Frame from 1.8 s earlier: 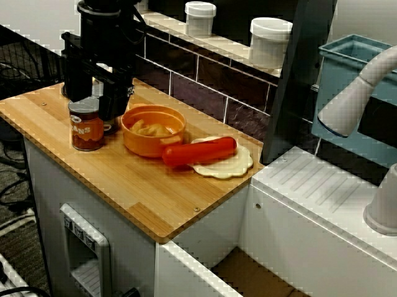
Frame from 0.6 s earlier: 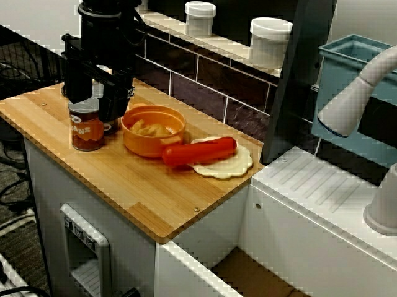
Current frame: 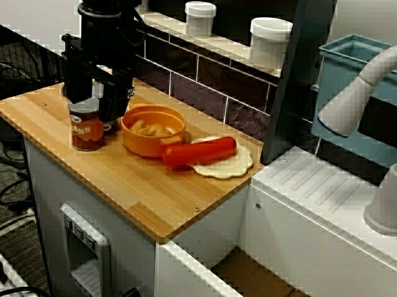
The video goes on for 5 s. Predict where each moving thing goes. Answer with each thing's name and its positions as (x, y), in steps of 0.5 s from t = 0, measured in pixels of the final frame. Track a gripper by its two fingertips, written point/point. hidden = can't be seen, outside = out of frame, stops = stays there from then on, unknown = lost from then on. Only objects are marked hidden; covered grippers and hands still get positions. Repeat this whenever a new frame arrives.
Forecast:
black robot gripper: (79, 100)/(108, 119) (87, 104)/(115, 125) (125, 123)/(153, 152) (164, 142)/(191, 178) (194, 139)/(218, 172) (183, 114)/(201, 142) (192, 116)/(211, 141) (210, 118)/(225, 138) (200, 133)/(212, 153) (190, 142)/(203, 167) (188, 145)/(201, 170)

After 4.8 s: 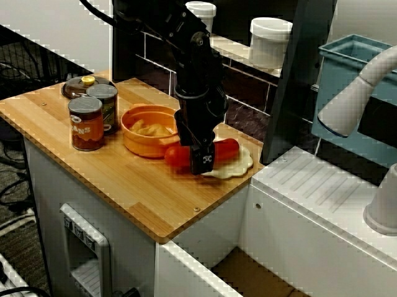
red toy sausage: (202, 153) (205, 154) (197, 149) (174, 118) (148, 100) (139, 103) (138, 111) (137, 117) stops
black robot gripper: (188, 145)/(202, 172) (186, 146)/(199, 168) (179, 144)/(190, 164) (157, 113)/(168, 131) (131, 97)/(143, 114) (122, 101)/(134, 118) (119, 107)/(134, 126) (115, 108)/(136, 130) (118, 103)/(139, 124) (124, 97)/(145, 116) (131, 97)/(152, 117)

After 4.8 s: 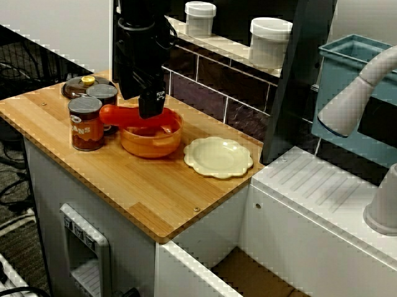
black robot gripper: (130, 97)/(151, 116) (132, 97)/(154, 117) (131, 100)/(153, 121) (142, 108)/(166, 128) (152, 115)/(179, 136) (151, 117)/(178, 137) (143, 114)/(169, 134) (152, 123)/(179, 141) (162, 132)/(190, 147) (163, 135)/(182, 146) (163, 139)/(173, 145)

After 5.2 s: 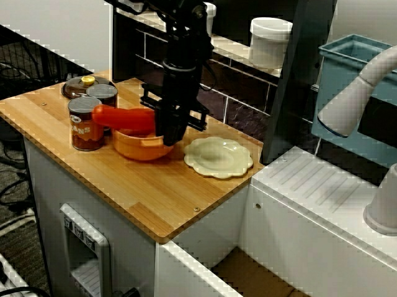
red toy sausage: (130, 119) (106, 114) (95, 116) (103, 107) (113, 90) (116, 79) (120, 66) (124, 53) (130, 38) (135, 23) (140, 7)
orange pot: (144, 135) (125, 132) (116, 135) (124, 127) (133, 111) (137, 101) (142, 88) (147, 76) (152, 62) (158, 47) (163, 32)
toy chicken wing: (140, 133) (120, 130) (111, 133) (118, 124) (128, 107) (131, 96) (136, 84) (140, 74) hidden hidden hidden
orange can of beans: (86, 124) (82, 124) (78, 124) stops
black robot gripper: (164, 140)/(170, 144) (145, 137)/(151, 141) (135, 142)/(141, 146) (143, 133)/(149, 137) (153, 116)/(159, 119) (157, 106)/(163, 109) (163, 93)/(169, 97) (169, 80)/(175, 83) (174, 63)/(180, 66) (180, 47)/(186, 50) (185, 31)/(192, 33)

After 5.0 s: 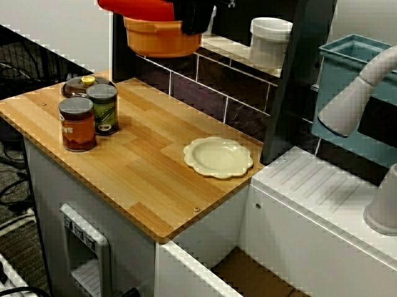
red toy sausage: (140, 7) (137, 28) (134, 49) (130, 70) (121, 94) (113, 117) (119, 135) (129, 144) (133, 150) stops
orange pot: (163, 32) (159, 53) (155, 74) (150, 95) (142, 118) (134, 141) (140, 156) (147, 164) (147, 170) stops
toy chicken wing: hidden hidden hidden (144, 90) (136, 115) (128, 140) (133, 157) (141, 165) (142, 173) stops
black robot gripper: (185, 31)/(192, 33) (181, 54)/(187, 57) (176, 77)/(182, 81) (170, 101)/(177, 105) (160, 128)/(167, 132) (150, 154)/(156, 159) (155, 171)/(161, 176) (161, 175)/(170, 183) (156, 162)/(172, 181) (151, 144)/(162, 166) (145, 125)/(152, 150)

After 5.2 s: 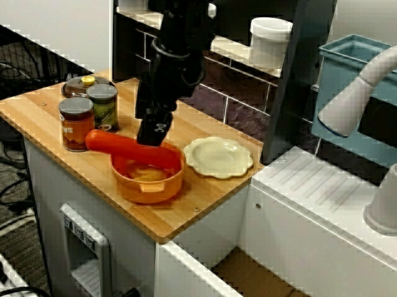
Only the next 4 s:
red toy sausage: (133, 150) (133, 150) (129, 149) (125, 148) (122, 146) (129, 121) (139, 82) (149, 80) (150, 82)
orange pot: (147, 170) (147, 170) (146, 167) (140, 166) stops
toy chicken wing: (142, 173) (142, 173) (140, 169) (135, 167) (130, 167) stops
black robot gripper: (143, 118)/(148, 144) (133, 127)/(138, 153) (124, 137)/(128, 166) (120, 144)/(123, 173) (121, 147)/(123, 172) (128, 126)/(131, 148) (138, 90)/(141, 109) (147, 88)/(153, 105) (148, 90)/(154, 107)

